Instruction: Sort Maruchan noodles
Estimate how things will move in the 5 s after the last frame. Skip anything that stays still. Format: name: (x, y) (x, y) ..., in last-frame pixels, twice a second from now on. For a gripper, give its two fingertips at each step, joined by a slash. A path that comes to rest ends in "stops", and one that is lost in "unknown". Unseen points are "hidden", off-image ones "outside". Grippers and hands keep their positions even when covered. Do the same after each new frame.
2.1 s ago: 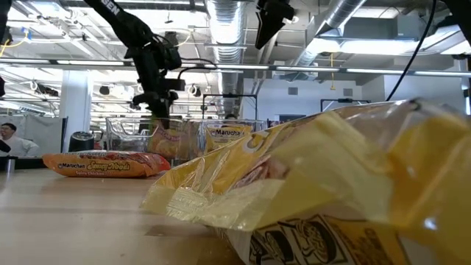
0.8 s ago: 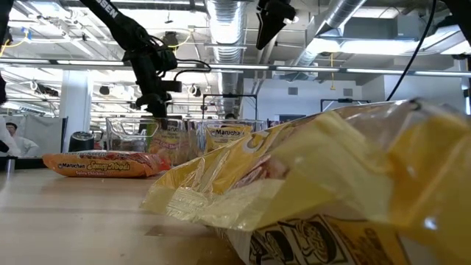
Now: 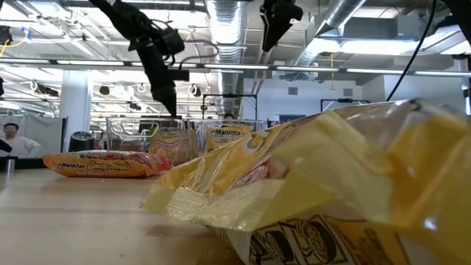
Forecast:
robot's left gripper: (173, 114)/(173, 116) (181, 71)/(182, 72) (188, 44)/(188, 44) (189, 42)/(189, 41) stops
robot's right gripper: (265, 52)/(263, 50) (288, 46)/(288, 45) (290, 38)/(290, 42) (346, 37)/(347, 43) (419, 42)/(418, 56) outside outside outside outside outside outside

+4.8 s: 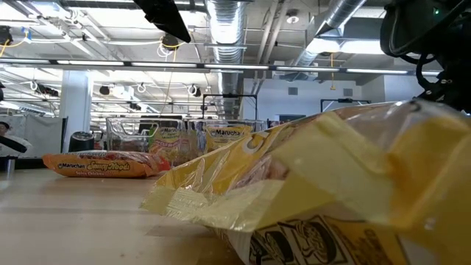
robot's right gripper: outside outside (454, 141)/(454, 141) (419, 121)/(419, 121) (400, 114)/(400, 114) (398, 120)/(399, 121) (387, 122)/(389, 125) (410, 139)/(408, 144) (411, 144)/(411, 144) (388, 120)/(388, 120) (345, 83)/(345, 83)

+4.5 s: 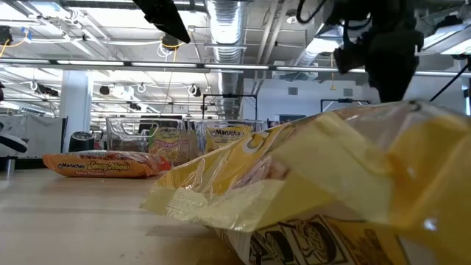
robot's left gripper: (189, 42)/(189, 41) (189, 42)/(189, 41) (189, 42)/(189, 41) (189, 42)/(189, 41) (187, 44)/(187, 42) (187, 43)/(187, 42) (187, 43)/(187, 43) (186, 41)/(189, 42) (202, 28)/(203, 20) (224, 47)/(224, 38) (241, 80)/(238, 73)
robot's right gripper: (388, 120)/(388, 120) (345, 83)/(345, 83) (327, 94)/(328, 94) (318, 129)/(318, 129) (319, 139)/(319, 137) (320, 133)/(321, 129) (314, 110)/(315, 107) (323, 91)/(324, 88) (322, 49)/(325, 49) (340, 12)/(345, 17) (353, 29)/(357, 32)

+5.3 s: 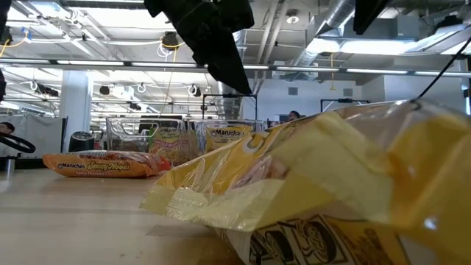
yellow ramen packet: hidden hidden hidden hidden hidden (231, 119) (233, 94) (230, 111) (228, 129) (227, 139) (227, 142)
robot's left gripper: (249, 93)/(246, 87) (257, 126)/(256, 122) (252, 165)/(254, 165) (247, 172)/(248, 173) (243, 159)/(243, 159) (238, 114)/(238, 114) (233, 66)/(233, 66) (226, 85)/(226, 85) (229, 113)/(229, 113) (227, 125)/(227, 125) (226, 131)/(226, 131)
robot's right gripper: (357, 33)/(360, 36) (356, 35)/(359, 38) (355, 35)/(358, 37) (353, 34)/(357, 37) (353, 34)/(356, 37) (352, 34)/(356, 37) (351, 34)/(355, 37) (345, 40)/(349, 42) (339, 45)/(345, 47) stops

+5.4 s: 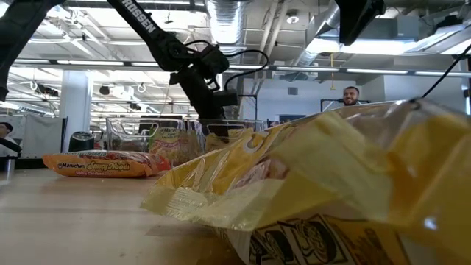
robot's left gripper: (226, 140)/(226, 140) (225, 140)/(226, 143) (216, 117)/(219, 121) (205, 69)/(206, 66) (173, 23)/(172, 14) (165, 10)/outside (165, 10)/outside (164, 10)/outside (165, 12)/outside (165, 13)/(165, 1) (166, 19)/(170, 7)
robot's right gripper: (341, 44)/(347, 47) (342, 44)/(347, 47) (342, 43)/(348, 47) (362, 29)/(362, 38) outside/(385, 7) outside/(409, 31) (398, 68)/(370, 92) (399, 163)/(369, 163) (380, 186)/(372, 183) (358, 145)/(357, 145) (310, 79)/(310, 79)

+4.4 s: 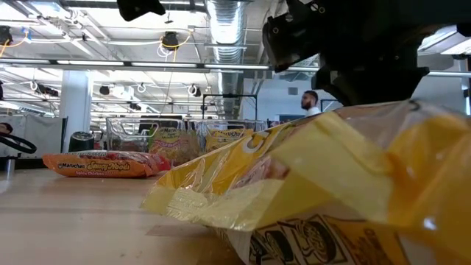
pink and green ramen packet: hidden hidden hidden (230, 36) (218, 26) (207, 15) (196, 10) (193, 2) (192, 6) (188, 40) (180, 63)
robot's left gripper: (165, 12)/outside (166, 18)/(170, 6) (165, 29)/(173, 13) (174, 29)/(184, 11) (180, 26)/(189, 8) (179, 27)/(189, 9) (176, 18)/outside (179, 9)/outside (180, 10)/(181, 4) (181, 22)/(181, 22) (171, 47)/(171, 47)
robot's right gripper: (367, 161)/(367, 161) (317, 89)/(316, 89) (287, 53)/(287, 53) (237, 25)/(237, 25) (227, 18)/(227, 18) (215, 3)/(215, 3) outside outside outside outside outside

